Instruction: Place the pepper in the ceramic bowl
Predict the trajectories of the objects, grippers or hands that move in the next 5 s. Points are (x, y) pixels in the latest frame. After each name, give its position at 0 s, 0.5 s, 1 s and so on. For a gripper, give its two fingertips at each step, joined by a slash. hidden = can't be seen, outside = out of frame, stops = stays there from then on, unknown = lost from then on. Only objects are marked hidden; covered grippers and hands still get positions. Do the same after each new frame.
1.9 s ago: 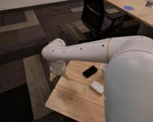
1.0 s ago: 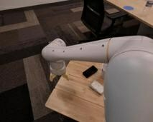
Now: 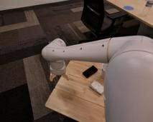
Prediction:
robot's right gripper: (53, 81)/(68, 79) (53, 81)/(68, 79) (53, 81)/(68, 79) (53, 81)/(68, 79) (56, 79)/(71, 78) (68, 80)/(84, 78) (90, 89)/(104, 84) (91, 90)/(105, 84) (103, 93)/(115, 84) (116, 102)/(126, 91) (117, 102)/(126, 91)

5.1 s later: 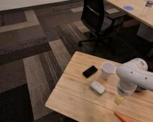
orange carrot-shaped pepper: (126, 120) (126, 120) (126, 120) (126, 120) (126, 120) (127, 118) (129, 113) (130, 108) (133, 97) (137, 83) (137, 75)
robot's right gripper: (117, 102)/(126, 91) (121, 113)/(128, 99) outside/(130, 106) outside/(130, 111) outside/(130, 113) outside/(129, 119) (131, 115)/(132, 111) (131, 113)/(132, 109) (136, 98)/(136, 95) (135, 81)/(136, 78) (138, 76)/(138, 72)

